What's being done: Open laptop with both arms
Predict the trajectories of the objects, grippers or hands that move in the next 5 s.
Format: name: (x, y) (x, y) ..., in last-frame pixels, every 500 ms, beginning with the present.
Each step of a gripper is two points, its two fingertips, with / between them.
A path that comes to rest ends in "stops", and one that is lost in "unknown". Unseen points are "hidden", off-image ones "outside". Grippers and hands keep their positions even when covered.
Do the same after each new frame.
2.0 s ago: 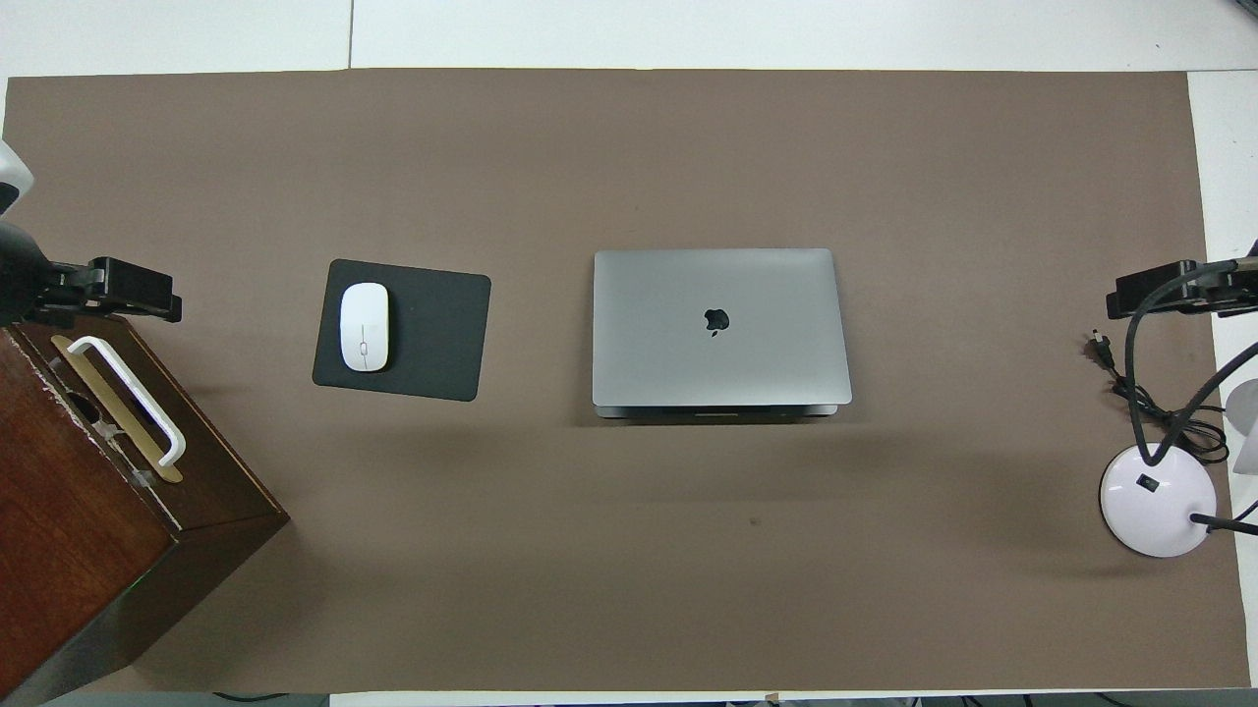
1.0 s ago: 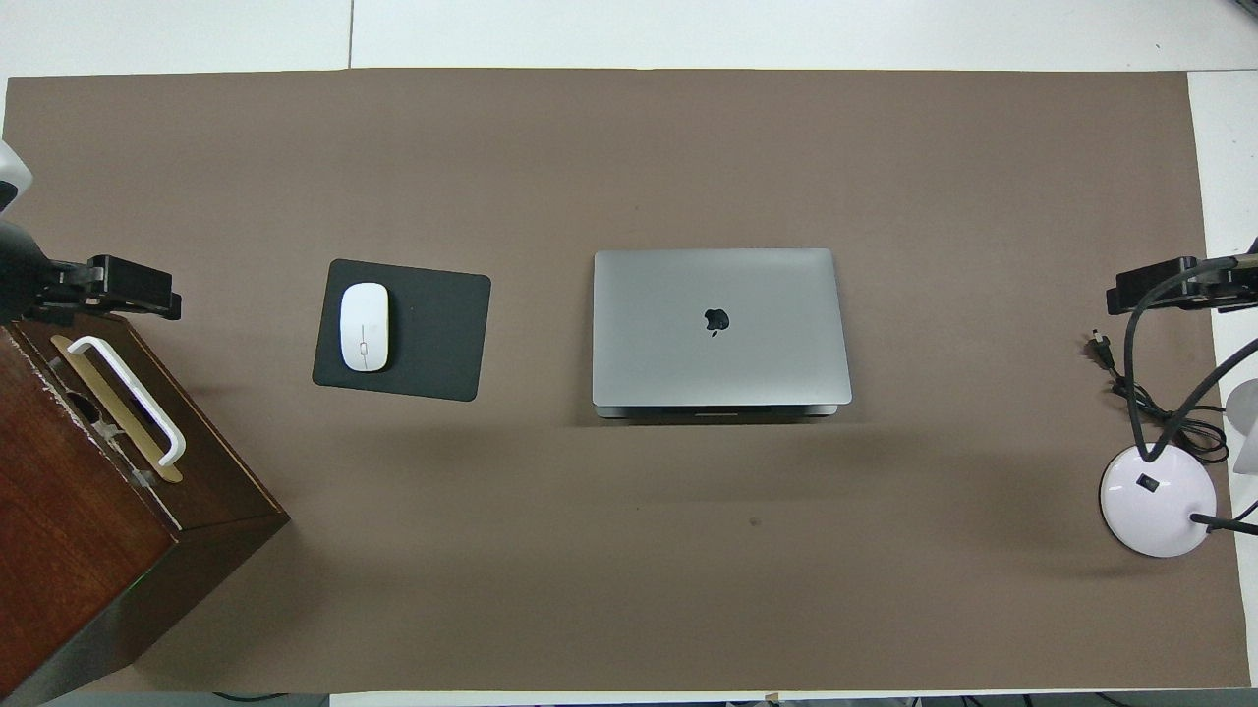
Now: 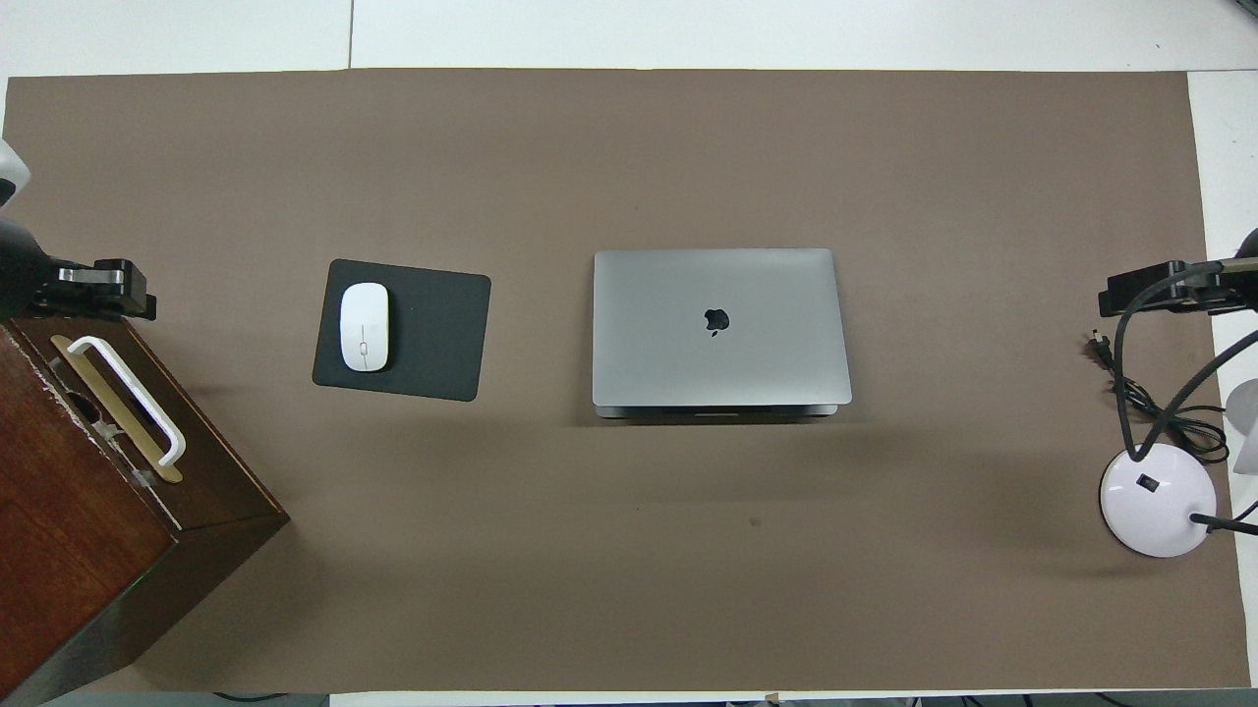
robot's left gripper: (145, 307)/(113, 310) (140, 304)/(139, 304) (240, 315)/(239, 315) (345, 347)/(345, 347) (430, 370)/(429, 370) (494, 383)/(493, 383) (533, 388)/(532, 387) (561, 399)/(560, 399) (583, 380)/(583, 380) stops
robot's right gripper: (1210, 301)/(1108, 303) (1178, 272)/(1107, 274) (1163, 271)/(1111, 272) (1149, 275)/(1060, 271) (1005, 308)/(928, 287) (868, 343)/(804, 306) (736, 384)/(681, 345) (699, 419)/(655, 379) (725, 433)/(690, 390) (734, 436)/(699, 392) (734, 427)/(700, 382)

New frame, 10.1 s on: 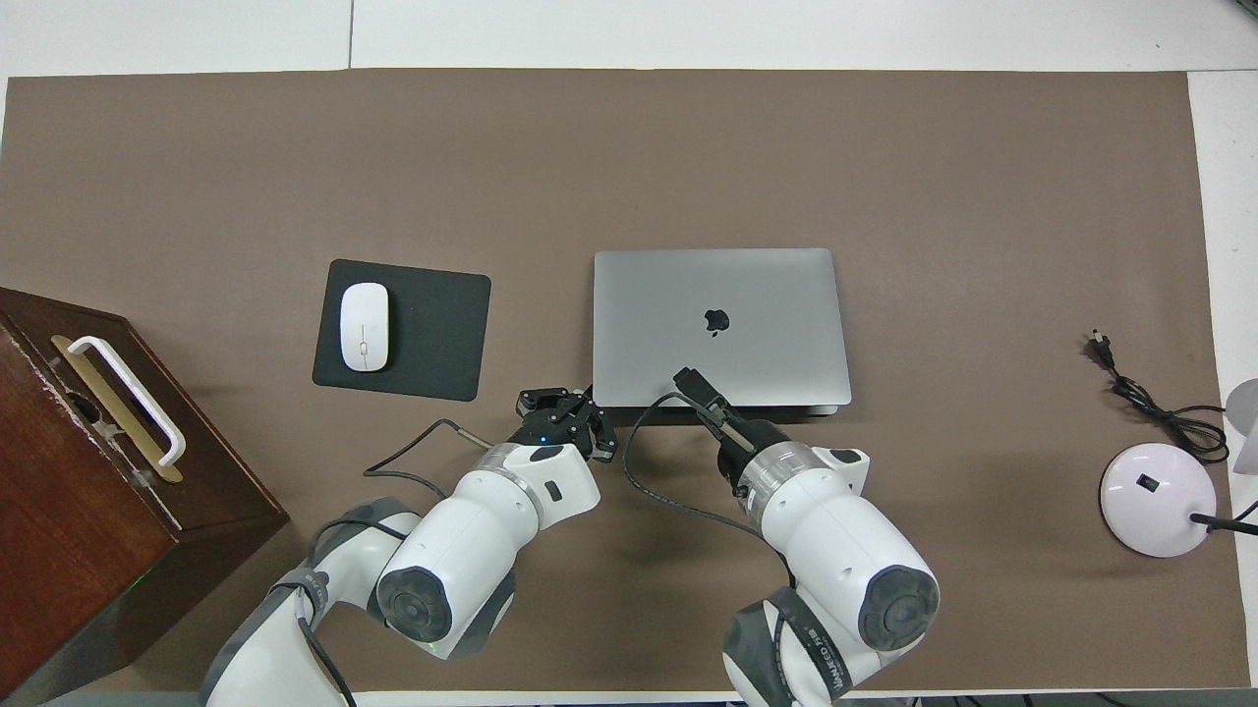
robot's right gripper: (719, 419)/(682, 375) (719, 419)/(682, 374) (720, 419)/(683, 374) (723, 416)/(686, 372) (725, 415)/(688, 371) (724, 412)/(686, 367) (713, 409)/(672, 363) (708, 408)/(666, 361) (701, 405)/(657, 356) (690, 393)/(645, 344) (684, 391)/(640, 341)

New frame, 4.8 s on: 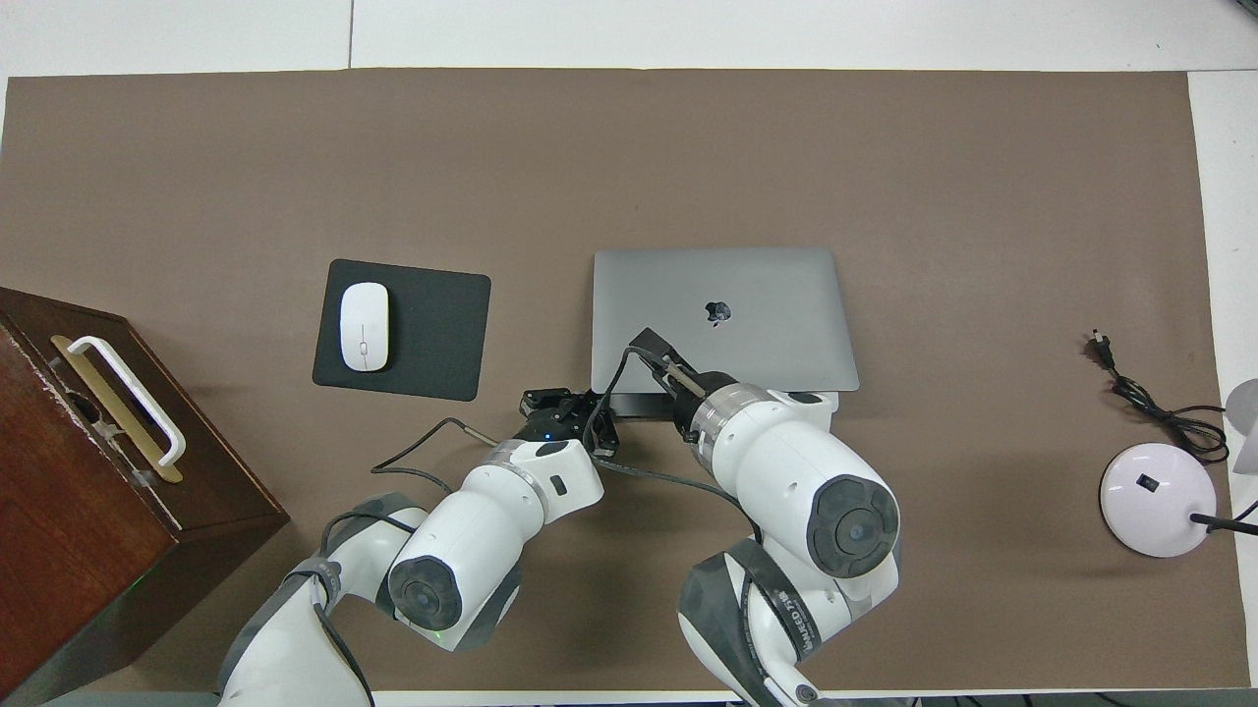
silver laptop: (721, 332) (723, 332) (721, 332) (720, 332) (719, 330) (723, 314) stops
robot's right gripper: (687, 393)/(642, 343) (679, 377)/(633, 325) (743, 312)/(689, 262) (764, 290)/(703, 244) (811, 250)/(741, 211) (852, 218)/(773, 193) (873, 198)/(793, 177) (881, 201)/(801, 180) (970, 228)/(880, 215) (1233, 252)/(1127, 248) outside/(1162, 254)

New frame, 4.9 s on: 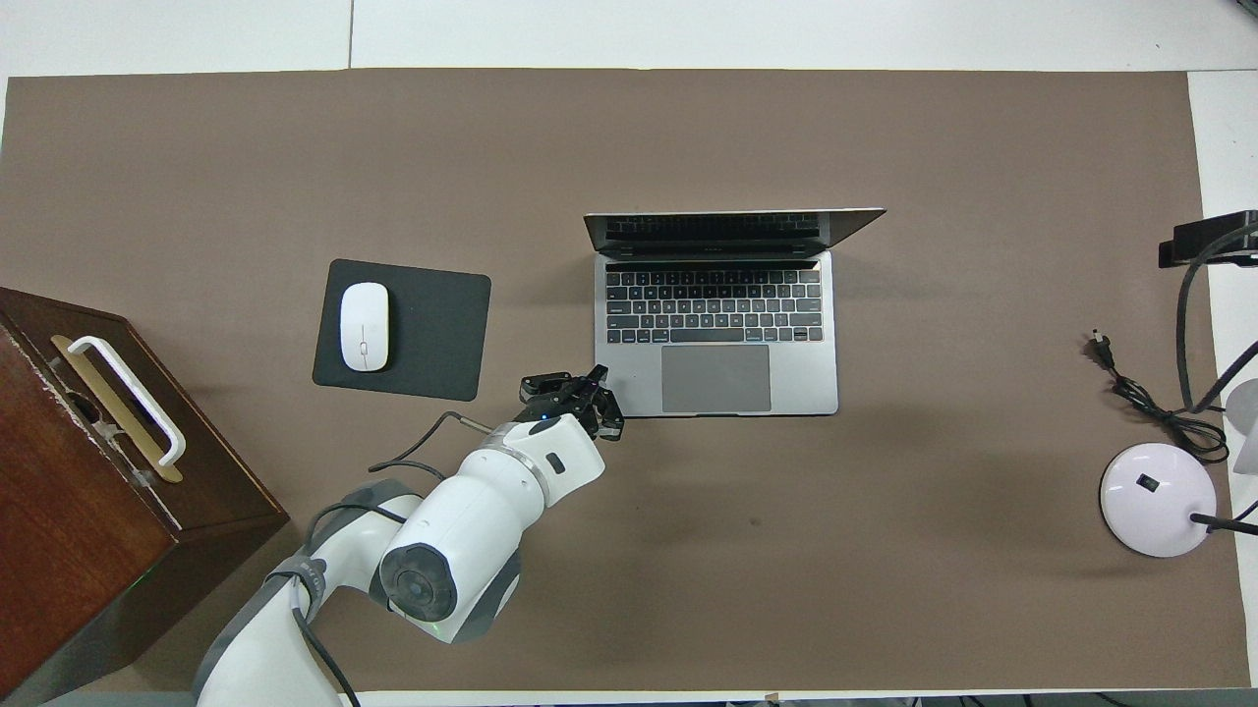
robot's left gripper: (601, 368)/(601, 368) (545, 348)/(544, 348) (456, 315)/(450, 314) (368, 313)/(289, 315) (232, 309)/(140, 320) (111, 283)/(11, 304) (101, 263)/outside (140, 272)/(40, 288) (154, 299)/(52, 311) (142, 301)/(38, 311) (142, 301)/(38, 310)
robot's right gripper: outside/(1168, 254) (1237, 257)/(1132, 252) (1228, 255)/(1123, 252) (1212, 253)/(1107, 252) stops

